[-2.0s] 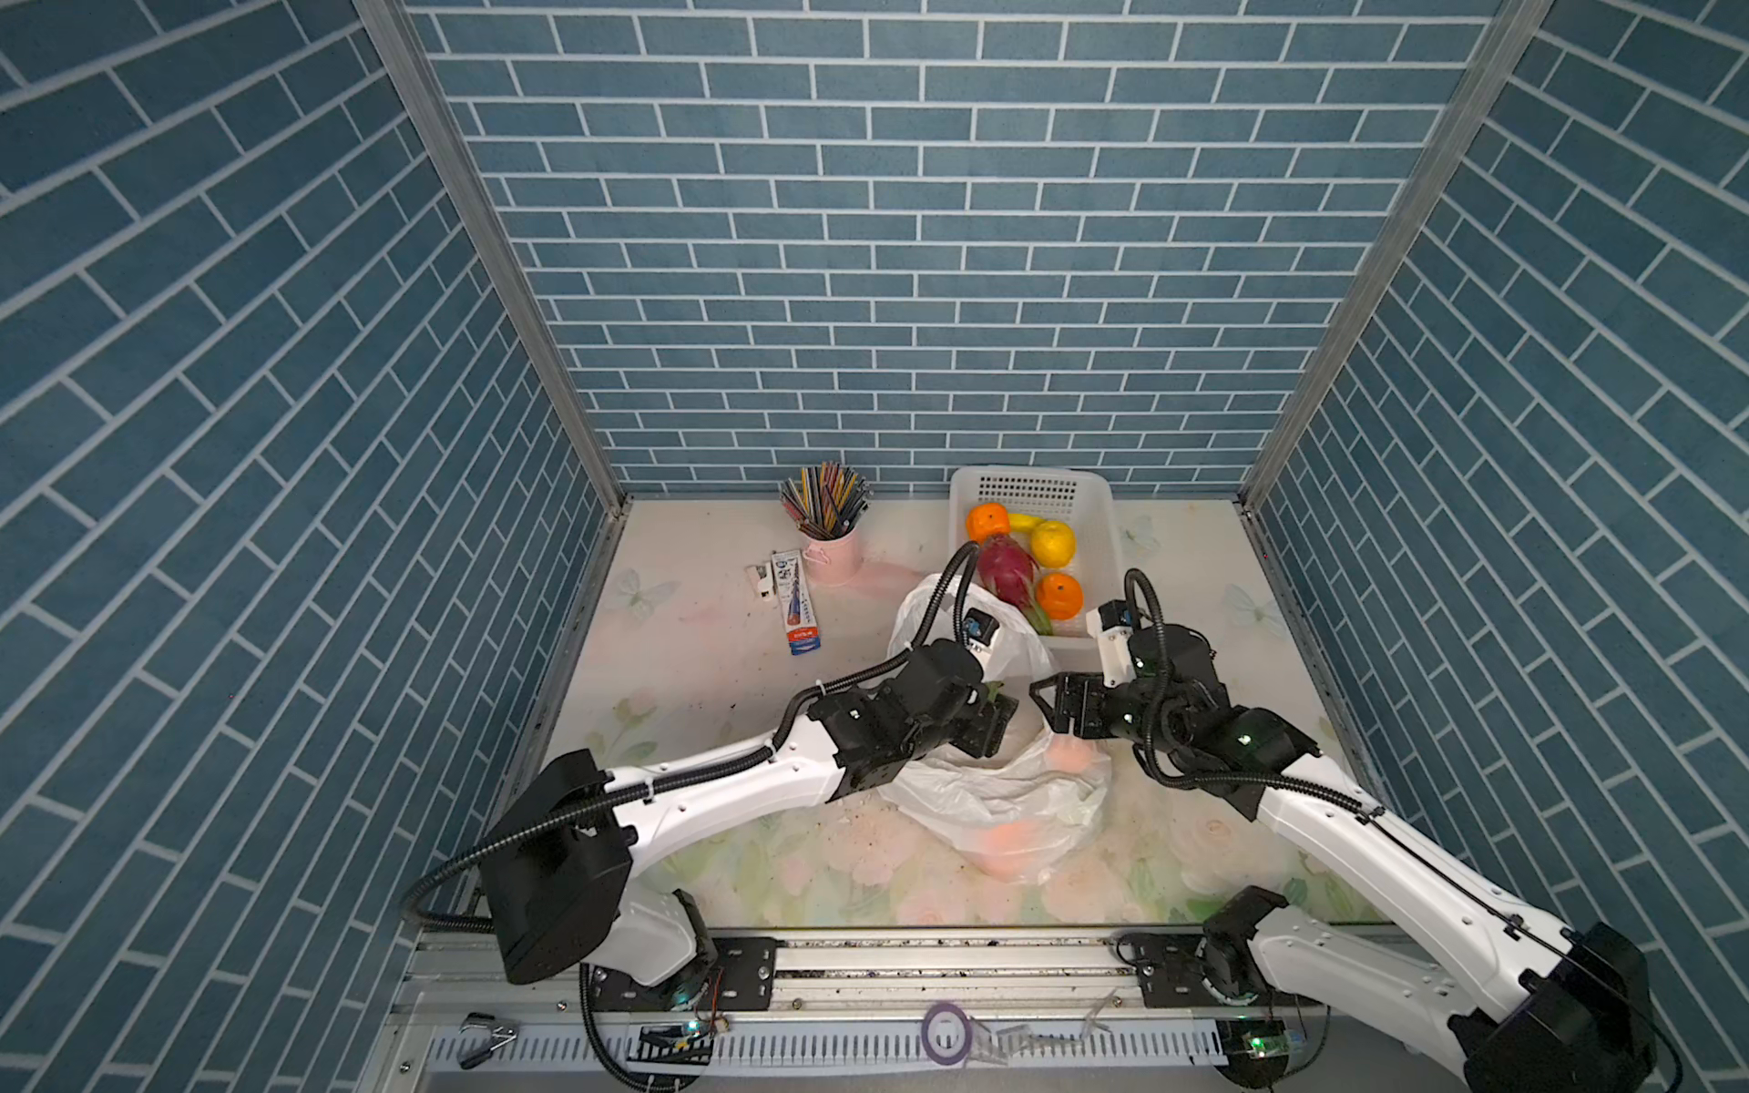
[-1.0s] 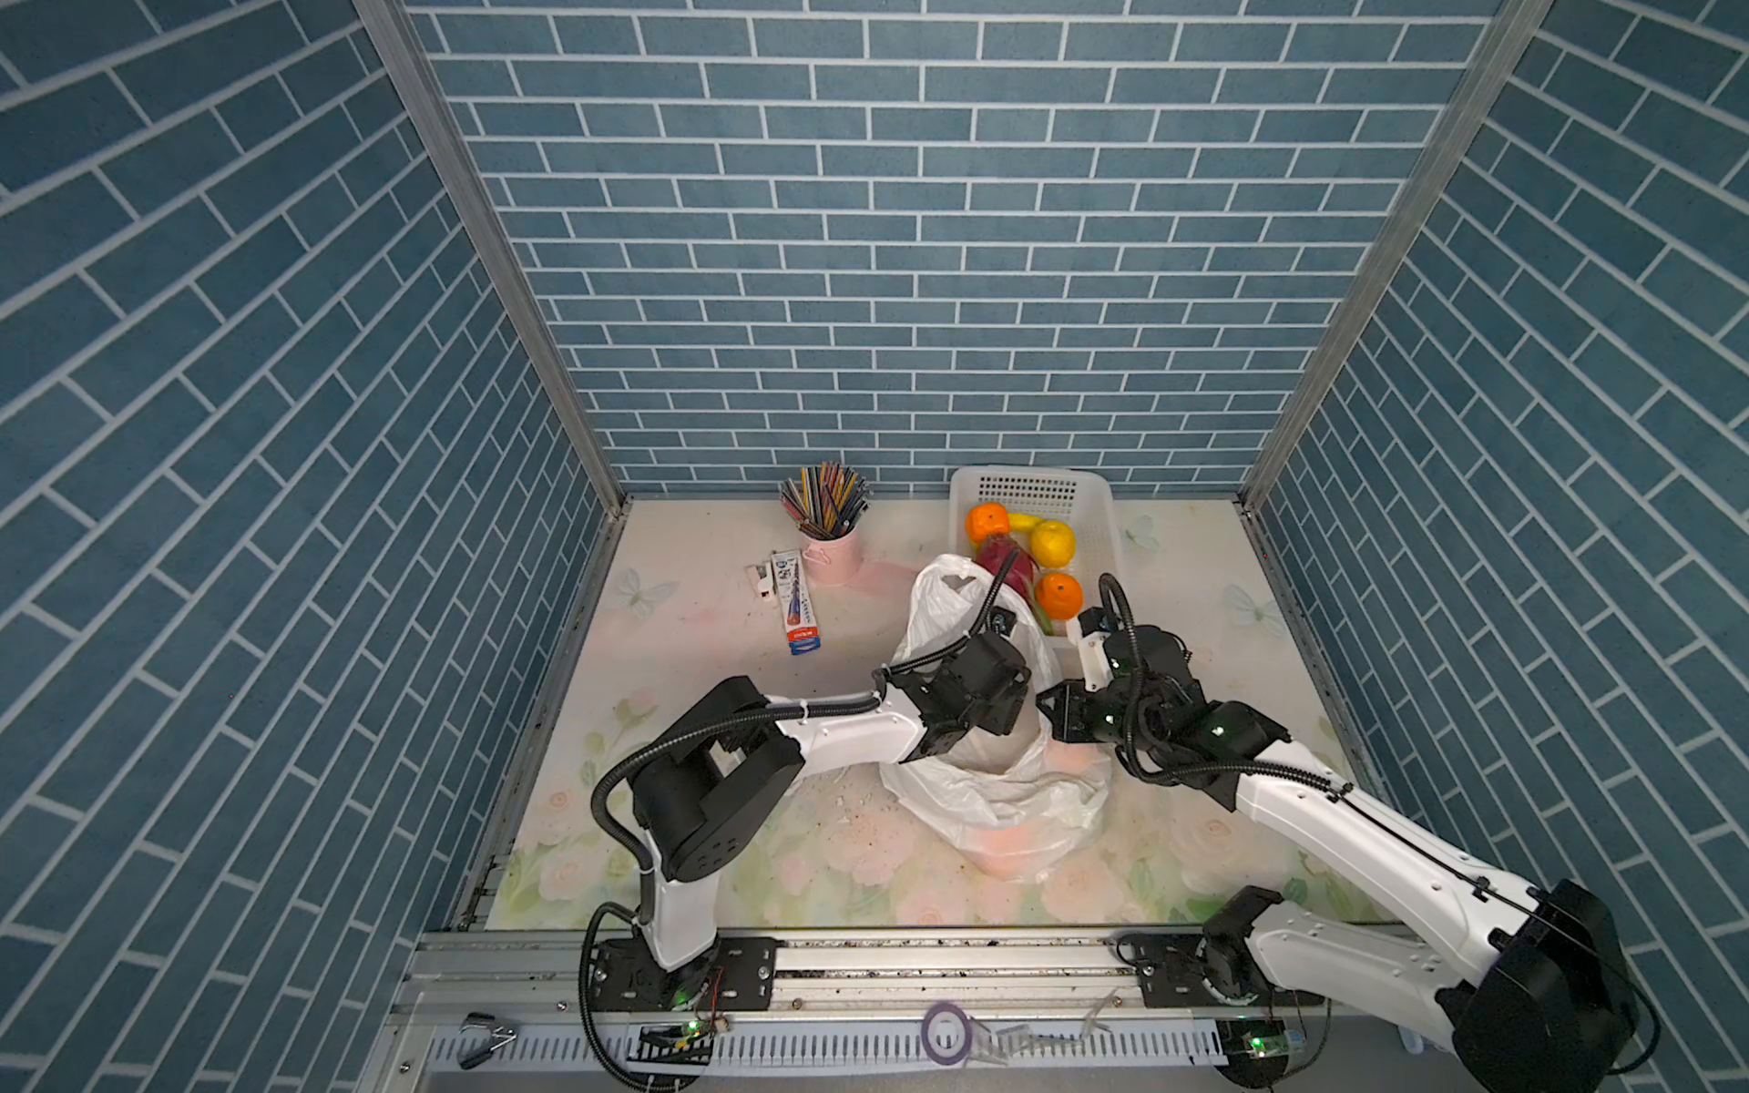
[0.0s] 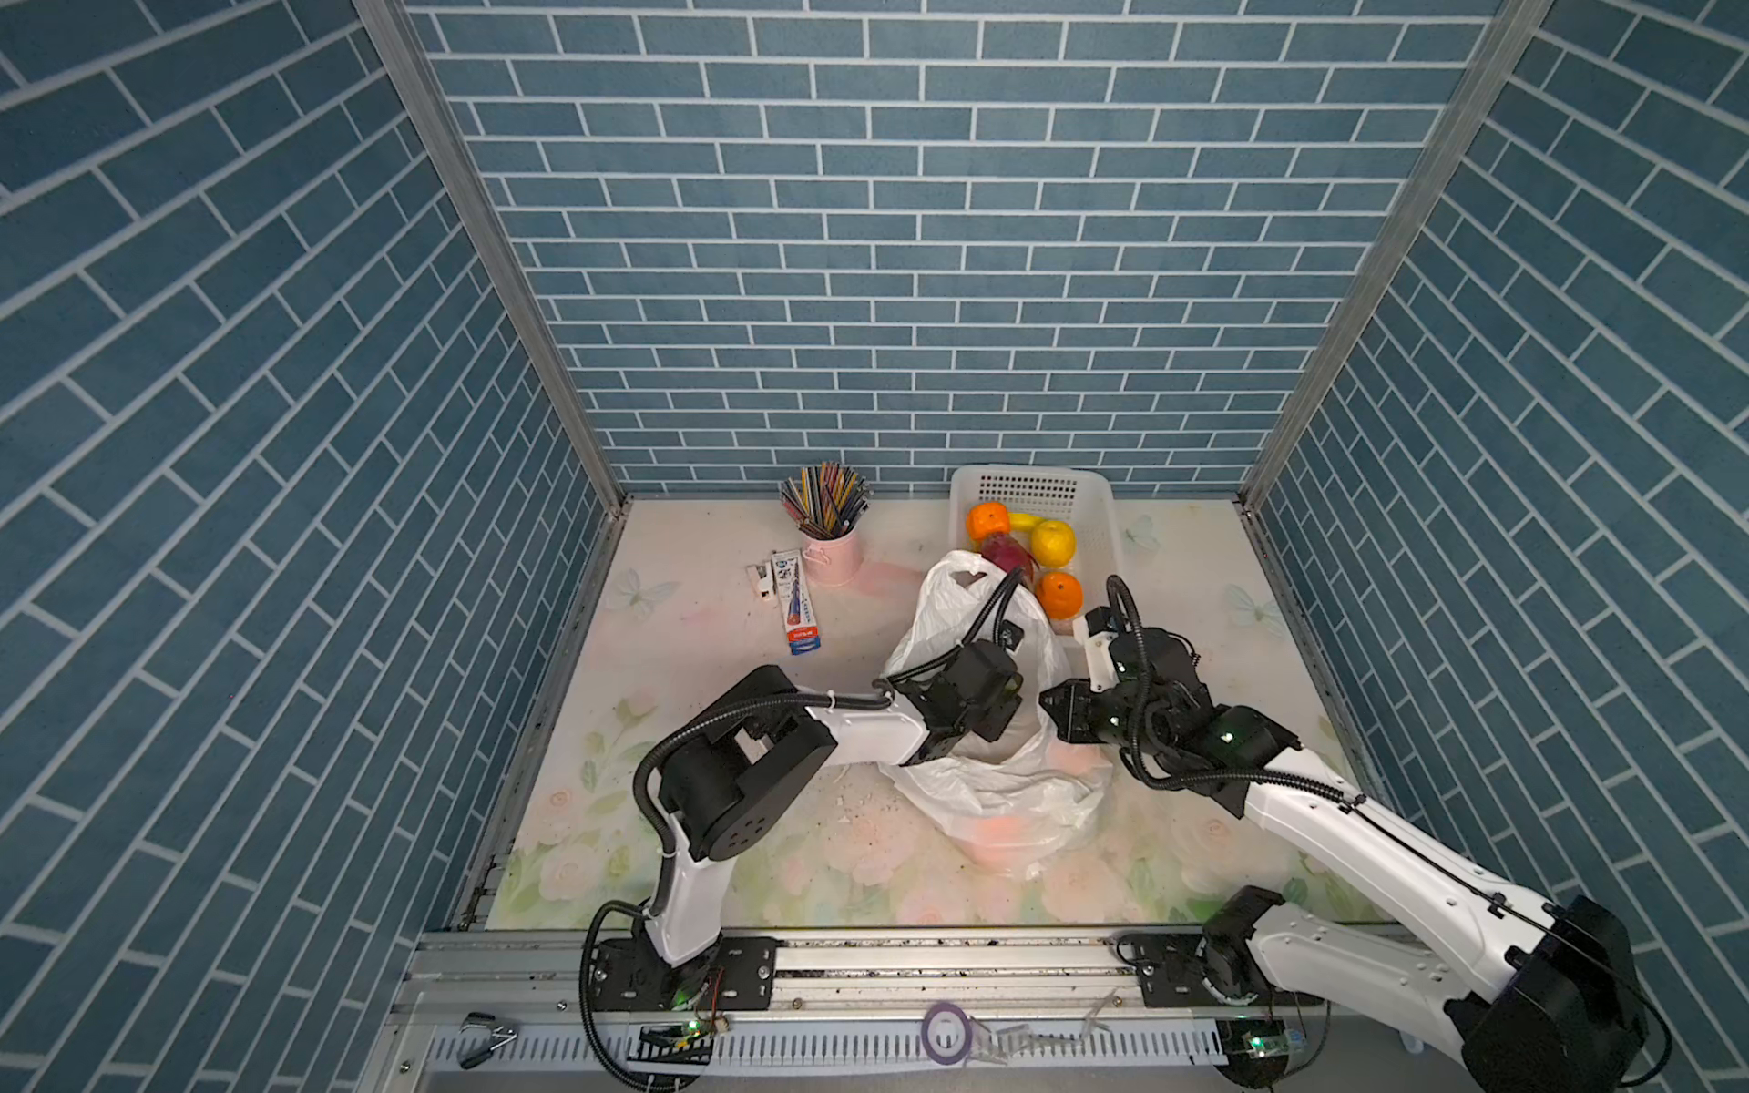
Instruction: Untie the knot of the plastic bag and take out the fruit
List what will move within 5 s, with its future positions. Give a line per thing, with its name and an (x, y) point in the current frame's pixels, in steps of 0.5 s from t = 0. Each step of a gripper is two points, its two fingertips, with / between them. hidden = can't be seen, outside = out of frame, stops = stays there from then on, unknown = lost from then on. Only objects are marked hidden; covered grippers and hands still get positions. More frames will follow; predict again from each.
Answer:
round green fruit: hidden (995, 691) (987, 669) (997, 656) (1014, 651) (1037, 624) (1068, 546) (1060, 503) (1041, 489) (1031, 495) (1028, 502)
robot's left gripper: (975, 673)/(1010, 696) (972, 685)/(1009, 709) (966, 661)/(1002, 692) (988, 641)/(1022, 684) (1014, 639)/(1046, 688) (998, 619)/(1044, 683) (990, 621)/(1043, 681) (998, 621)/(1055, 673) stops
robot's right gripper: (1039, 698)/(1047, 698) (1037, 698)/(1060, 700) (1039, 652)/(1084, 654) (1003, 650)/(1043, 641) (1001, 651)/(1026, 645) (1012, 619)/(1038, 614) (1052, 536)/(1086, 537) (1045, 490)/(1079, 492) (1023, 479)/(1052, 483) (1007, 487)/(1034, 492) (1006, 491)/(1044, 496)

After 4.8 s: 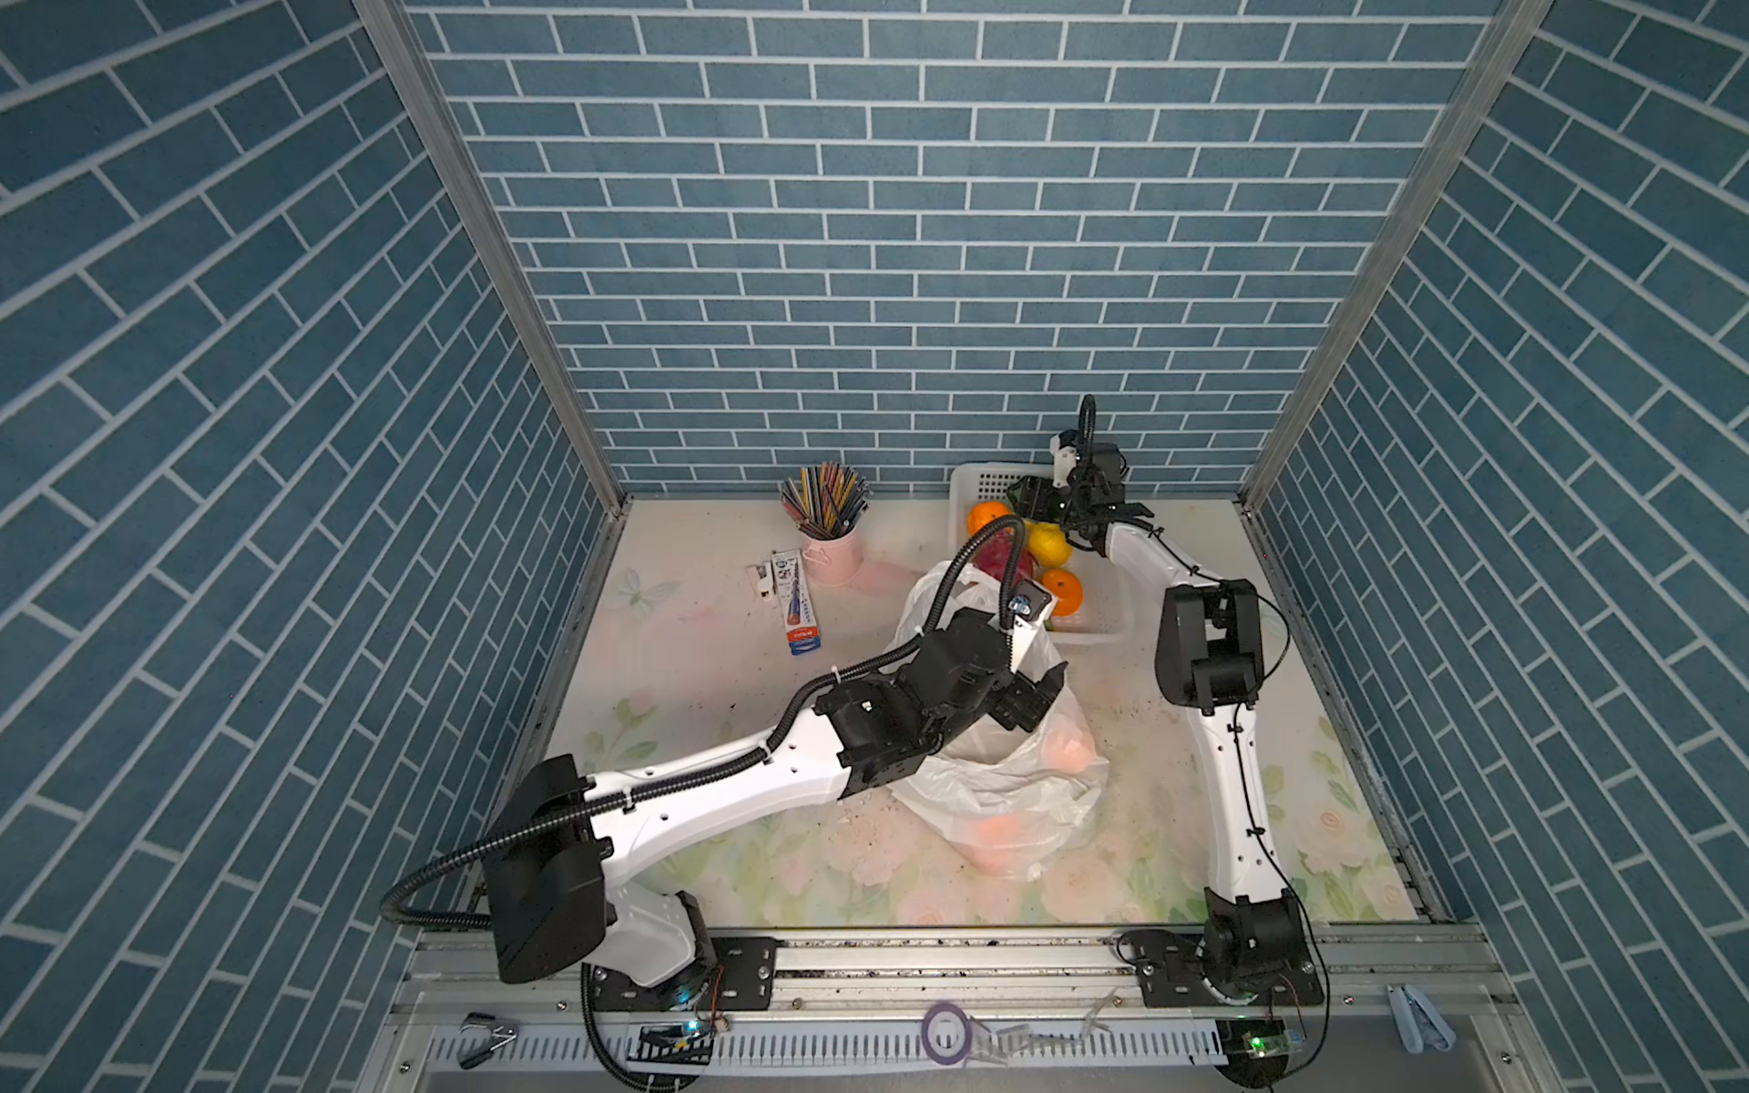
orange: (1071, 751) (1071, 751) (1071, 751) (1071, 751) hidden (1077, 738) (1056, 728) hidden (987, 716) stops
robot's left gripper: (1005, 621)/(1063, 666) (987, 628)/(1048, 670) (951, 642)/(1014, 678) (935, 674)/(995, 708) (942, 694)/(1000, 728) (985, 718)/(1037, 756) (1019, 733)/(1058, 765) (1025, 777)/(1031, 783) (1061, 767)/(1098, 816) (1020, 722)/(1067, 775) (956, 642)/(1014, 671)
robot's right gripper: (1004, 489)/(1038, 495) (1018, 464)/(1060, 470) (1065, 466)/(1116, 470) (1045, 582)/(1100, 576) (1022, 709)/(1081, 707) (1093, 755)/(1107, 756) (1083, 753)/(1085, 753) (1014, 666)/(1027, 668) (1034, 683)/(1075, 687) (1013, 736)/(1042, 739) (1030, 695)/(1065, 696)

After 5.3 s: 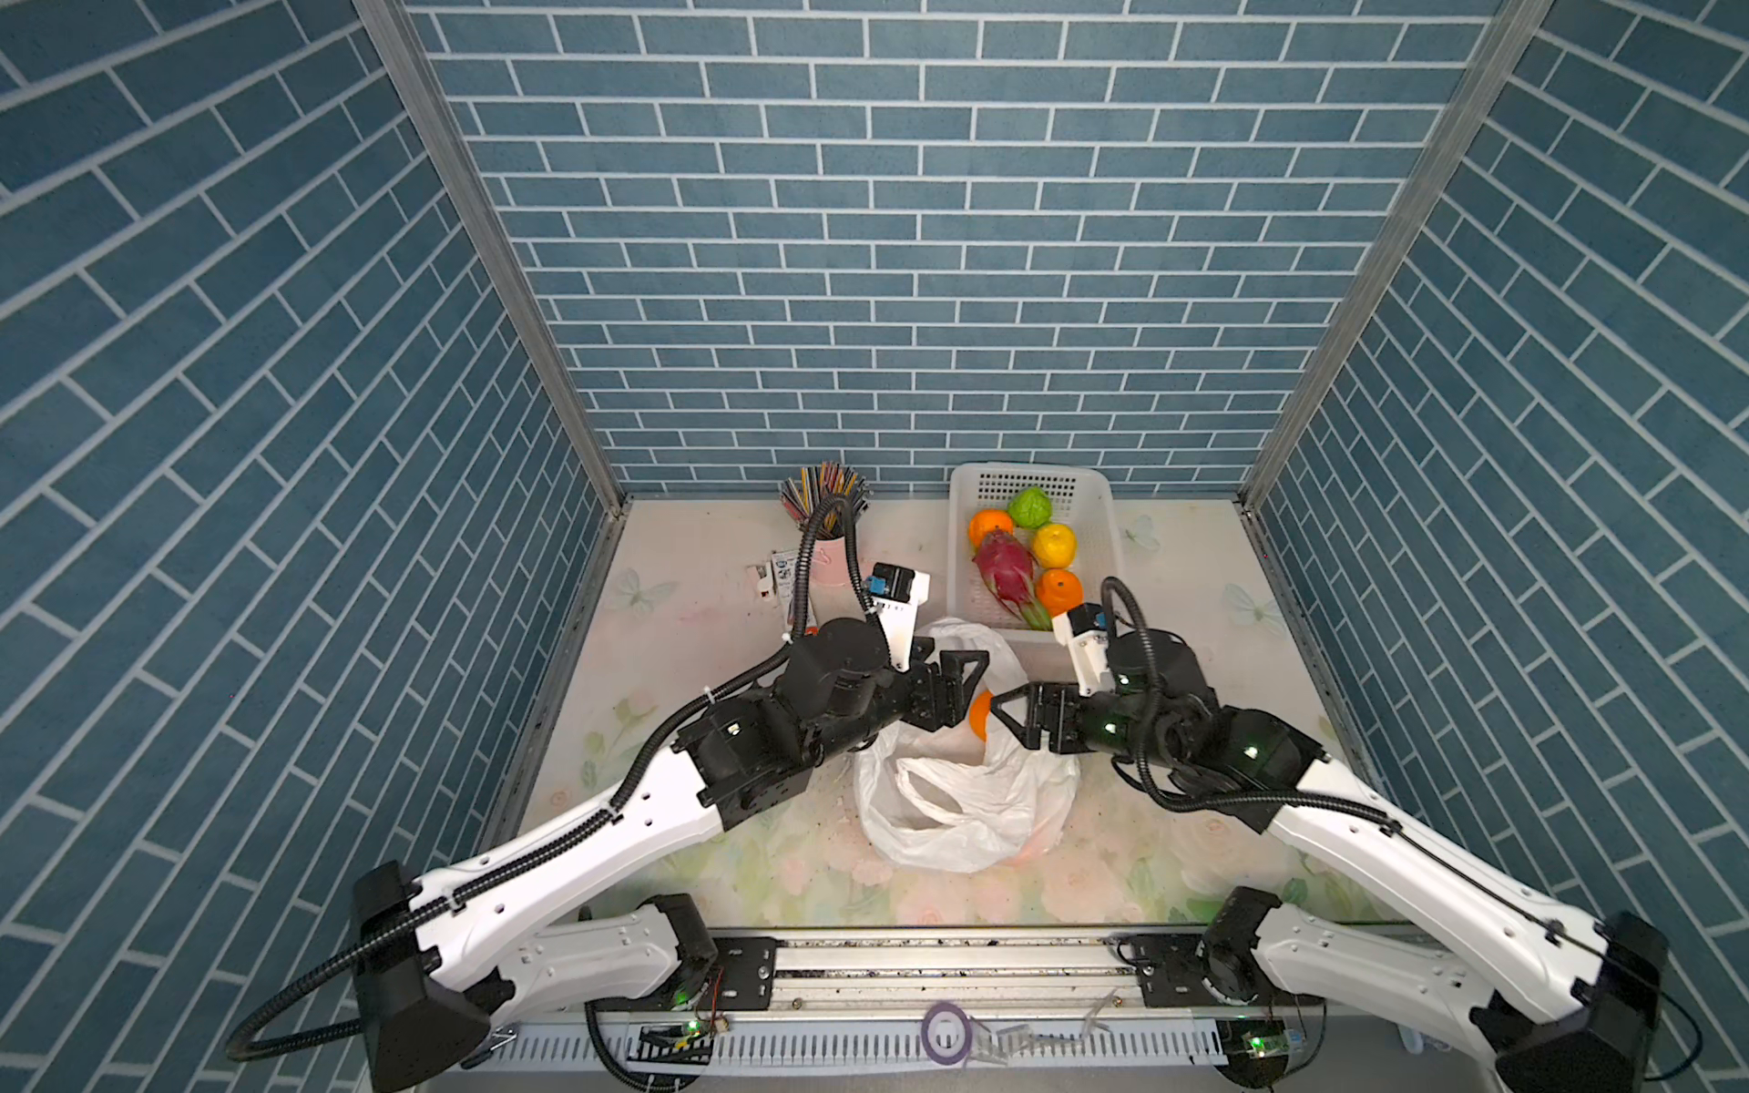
orange: (987, 716) hidden (988, 713) (1006, 732) hidden (1014, 710) (1014, 710) hidden hidden (1029, 712) (1032, 712)
robot's left gripper: (936, 643)/(986, 657) (979, 677)/(1014, 689) (973, 706)/(1008, 718) (986, 722)/(1013, 734) (1010, 718)/(1051, 738) (1004, 700)/(1046, 719) (991, 698)/(1021, 710) (1002, 699)/(1047, 715) (1015, 691)/(1051, 704) (1005, 688)/(1034, 699) (1007, 684)/(1052, 706)
robot's right gripper: (992, 704)/(1036, 704) (995, 737)/(1028, 736) (1032, 737)/(1034, 737) (1045, 748)/(1047, 748) (1057, 749)/(1087, 748) (1063, 733)/(1070, 733) (1046, 737)/(1047, 737) (1032, 742)/(1033, 742) (1040, 736)/(1041, 736) (1059, 735)/(1060, 735) (1054, 735)/(1058, 735)

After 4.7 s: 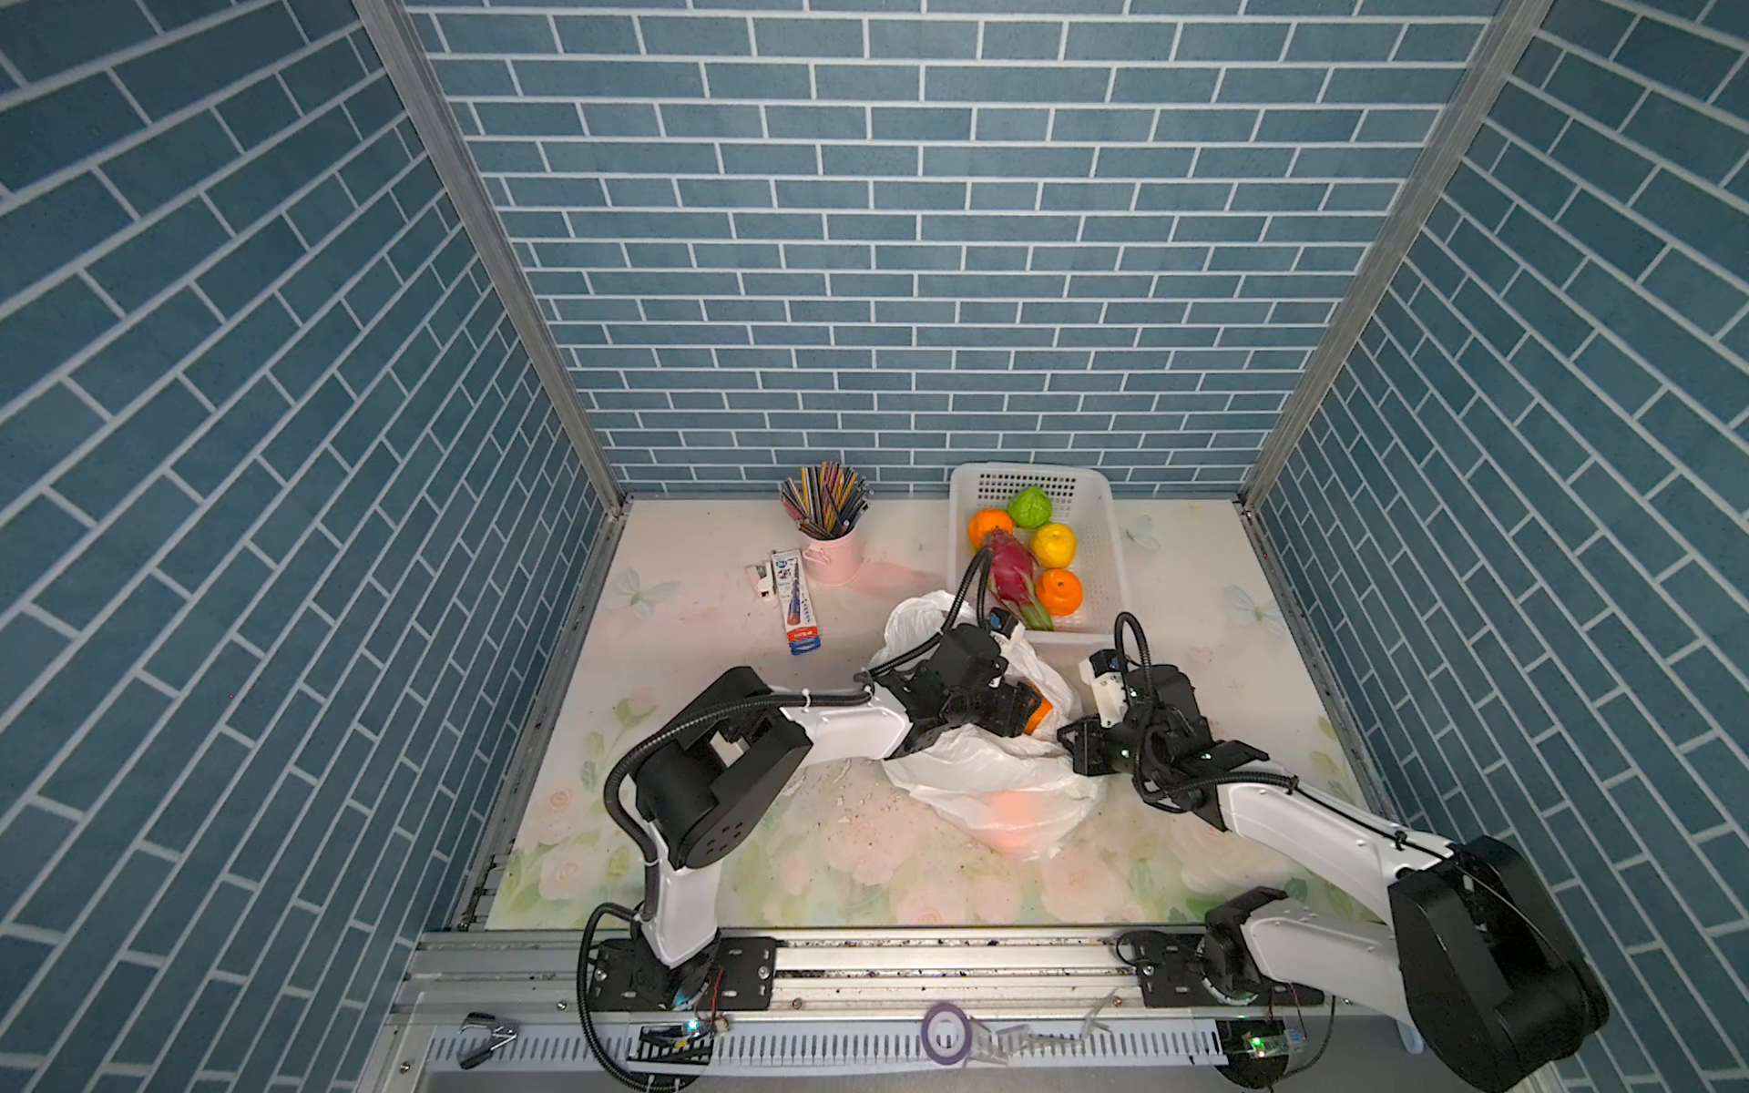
orange: (1030, 713) (1033, 710) (1039, 708) (1033, 708) (1032, 686) (1024, 661) (1003, 623) (1000, 613) (1002, 621) (1005, 623) (1017, 604)
robot's left gripper: (1002, 684)/(1039, 700) (1017, 687)/(1063, 709) (1036, 690)/(1068, 707) (1018, 700)/(1044, 713) (1015, 693)/(1039, 712) (1010, 645)/(1035, 662) (986, 613)/(1011, 618) (987, 608)/(1010, 608) (990, 620)/(1012, 619) (993, 622)/(1016, 621) (978, 616)/(1017, 617)
robot's right gripper: (1058, 735)/(1061, 735) (1051, 736)/(1054, 735) (1051, 736)/(1054, 736) (1062, 734)/(1066, 733) (1066, 735)/(1075, 736) (1064, 704)/(1096, 704) (1067, 645)/(1107, 625) (1030, 669)/(1067, 614) (998, 655)/(1024, 595) (987, 650)/(1008, 595) (989, 633)/(1010, 590)

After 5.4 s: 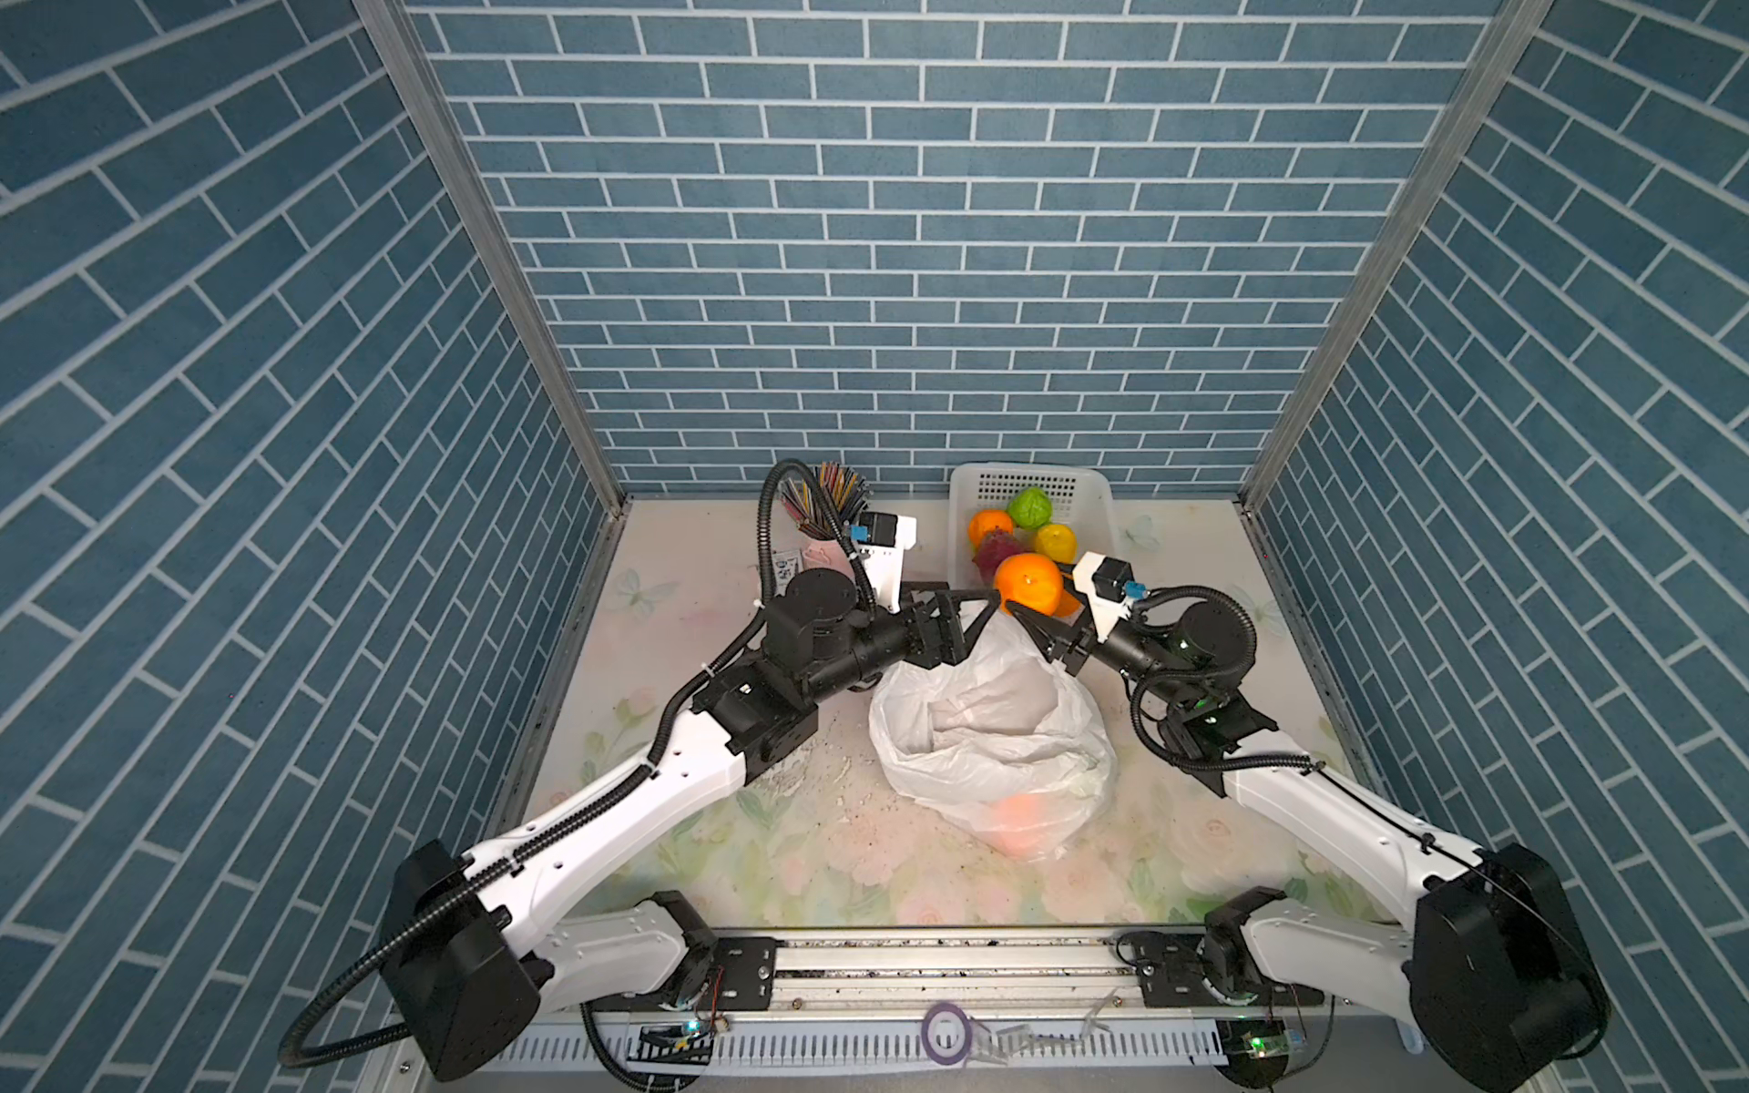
orange: (1028, 585) (1047, 523) (1051, 532) (1038, 574) (1042, 595) (1059, 599) (1072, 608) stops
robot's left gripper: (950, 587)/(998, 597) (929, 588)/(981, 603) (934, 598)/(989, 613) (911, 618)/(969, 631) (847, 670)/(867, 671) (811, 657)/(866, 656) (827, 634)/(888, 646) (860, 619)/(921, 643) (934, 667)/(990, 699) (914, 702)/(971, 728) (915, 717)/(972, 744)
robot's right gripper: (1011, 600)/(1039, 563) (1025, 518)/(1061, 505) (1032, 513)/(1067, 512) (1017, 575)/(1048, 572) (1019, 598)/(1050, 595) (1028, 598)/(1061, 597) (1041, 601)/(1084, 601) (1053, 574)/(1099, 574) (1047, 628)/(1096, 629) (1009, 739)/(1069, 746) (1031, 745)/(1032, 745)

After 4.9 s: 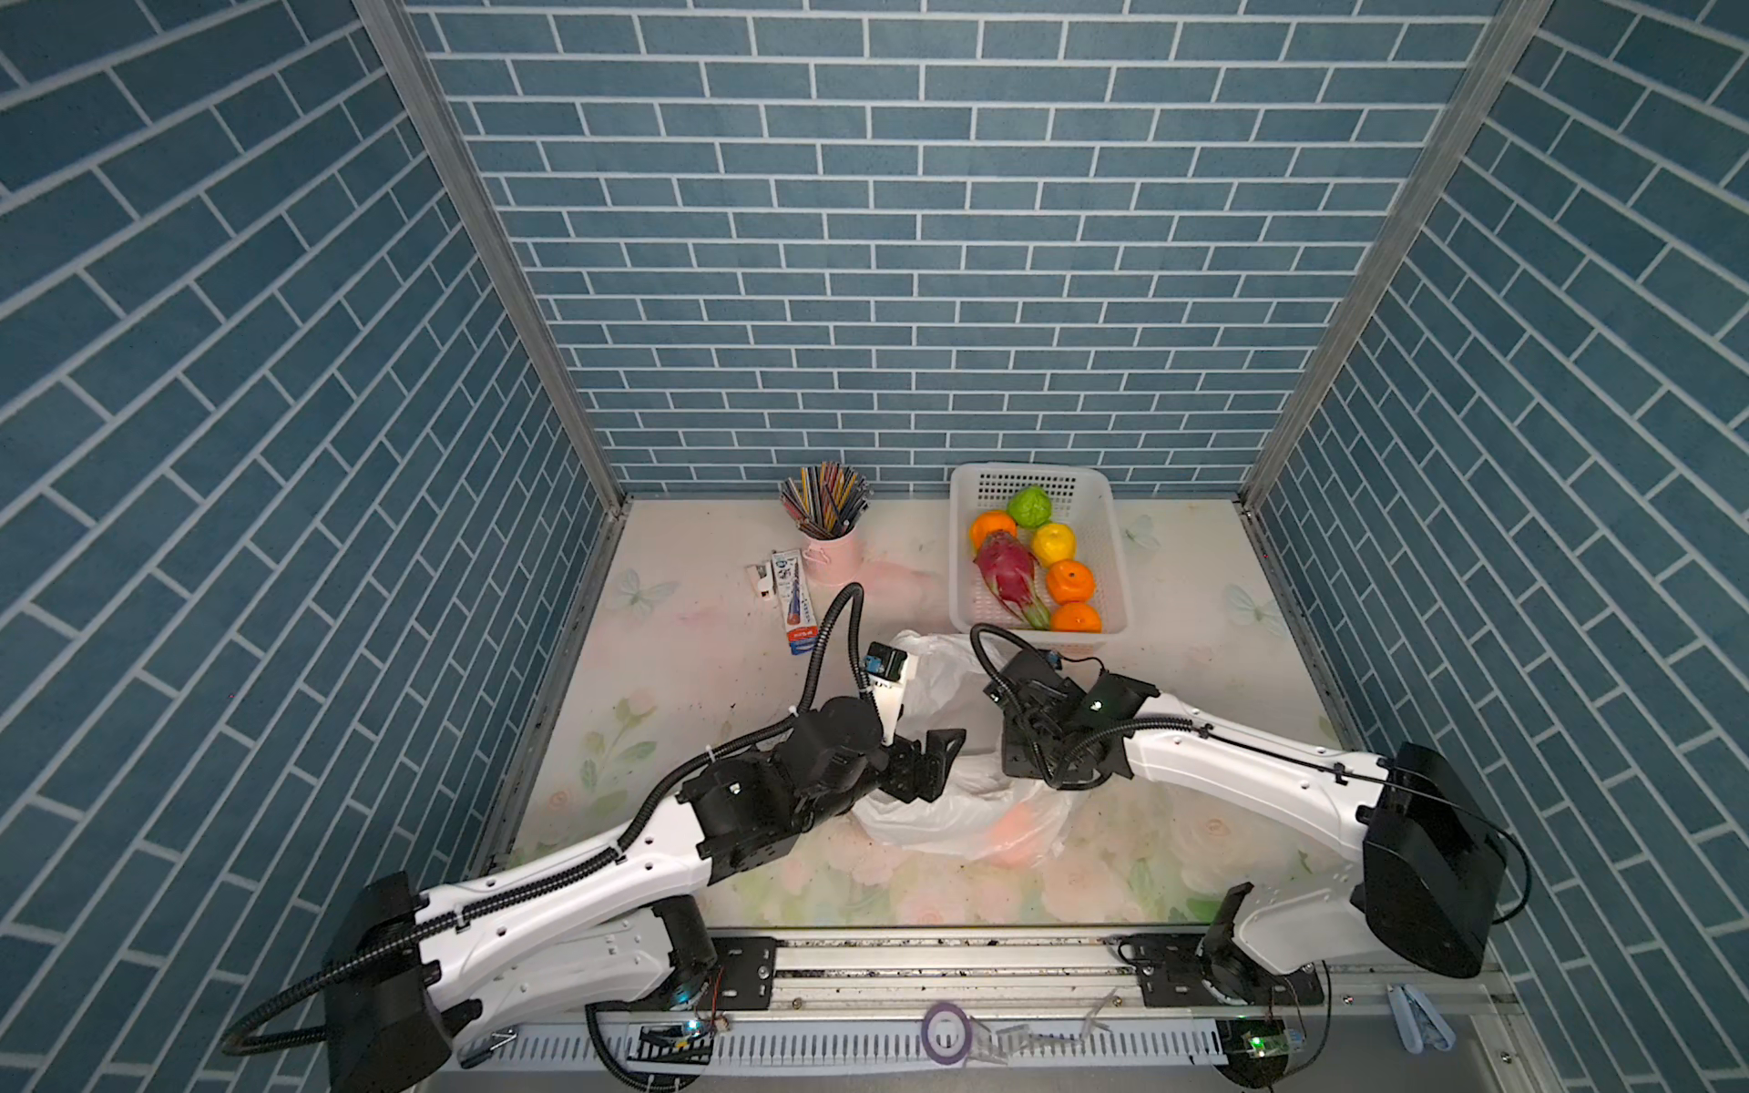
white plastic bag: (967, 749) (988, 747) (1019, 757) (922, 735) (893, 732) (887, 735) (884, 738) (892, 738) (898, 740) stops
yellow-green pear: hidden hidden (1079, 784) (993, 741) hidden hidden hidden (963, 731) (951, 718) (935, 672) (932, 637)
robot's left gripper: (905, 710)/(963, 736) (940, 738)/(994, 767) (983, 748)/(1028, 774) (948, 705)/(998, 721) (932, 710)/(965, 721) (933, 706)/(979, 720) (939, 717)/(977, 729) (941, 710)/(974, 720) (933, 694)/(966, 708) (916, 649)/(950, 663) (910, 618)/(942, 621)
robot's right gripper: (1010, 754)/(1040, 757) (1094, 780)/(1096, 780) (1117, 830)/(1119, 830) (1022, 771)/(1023, 771) (992, 755)/(993, 754) (984, 755)/(986, 755) (984, 755)/(986, 755) (996, 756)/(997, 756) (1004, 754)/(1005, 754) (1005, 732)/(1035, 726) (1023, 669)/(1065, 655)

